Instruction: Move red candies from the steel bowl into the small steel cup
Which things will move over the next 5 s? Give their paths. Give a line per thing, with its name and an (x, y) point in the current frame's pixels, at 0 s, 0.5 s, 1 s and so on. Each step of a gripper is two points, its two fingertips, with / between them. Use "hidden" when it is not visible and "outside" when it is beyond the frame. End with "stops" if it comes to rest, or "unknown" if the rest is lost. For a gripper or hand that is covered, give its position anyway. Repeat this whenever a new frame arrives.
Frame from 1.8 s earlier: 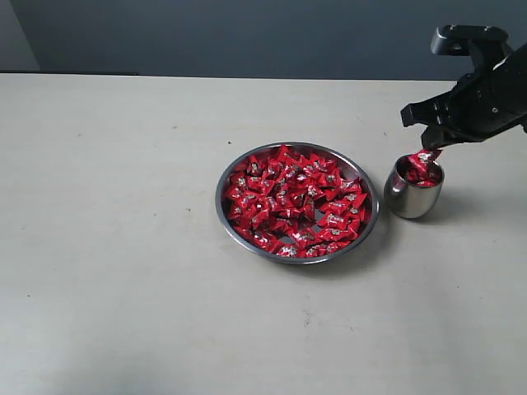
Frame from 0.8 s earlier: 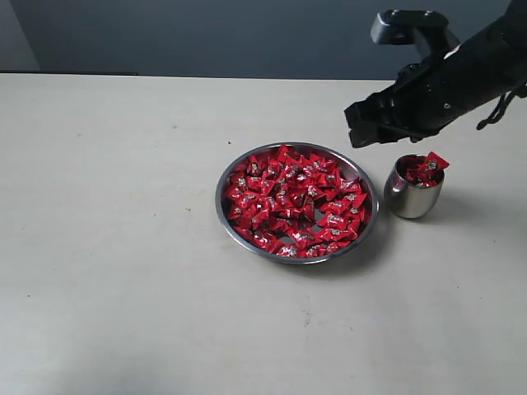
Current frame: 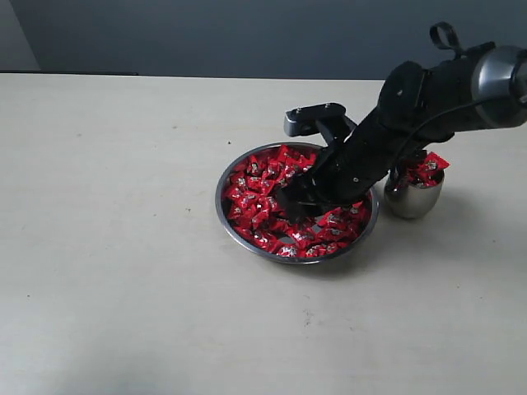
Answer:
red wrapped candy: (262, 218) (262, 218) hidden hidden hidden (413, 167) (411, 165) stops
red wrapped candy: (282, 225) (282, 225) (287, 227) (288, 226) (289, 225) (289, 225) (289, 225) (289, 225) (292, 219) (300, 203) (308, 188)
robot's right gripper: (285, 220)/(315, 210) (254, 203)/(283, 195) (251, 233)/(262, 228) (312, 152)/(325, 145) (409, 167)/(423, 164) (406, 161)/(428, 156) (396, 145)/(421, 142) (311, 189)/(332, 182) (279, 226)/(308, 215) (278, 233)/(295, 228) (297, 202)/(298, 201)

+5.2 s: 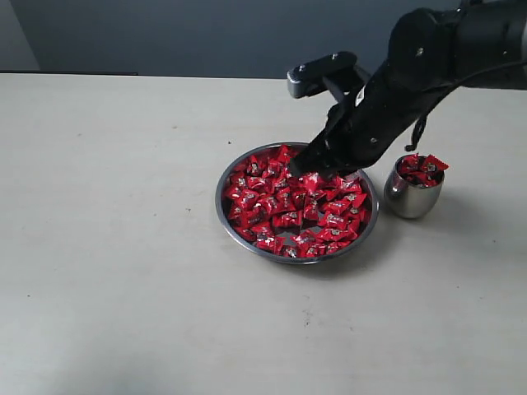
red wrapped candy: (311, 182) (374, 169) (425, 160) (428, 167) (430, 171) stops
robot's right gripper: (321, 175)/(321, 175) (424, 140)/(424, 139) (433, 161)/(434, 161) (419, 166)/(440, 161) (429, 133)/(453, 128) (458, 99)/(465, 98) outside outside outside outside outside

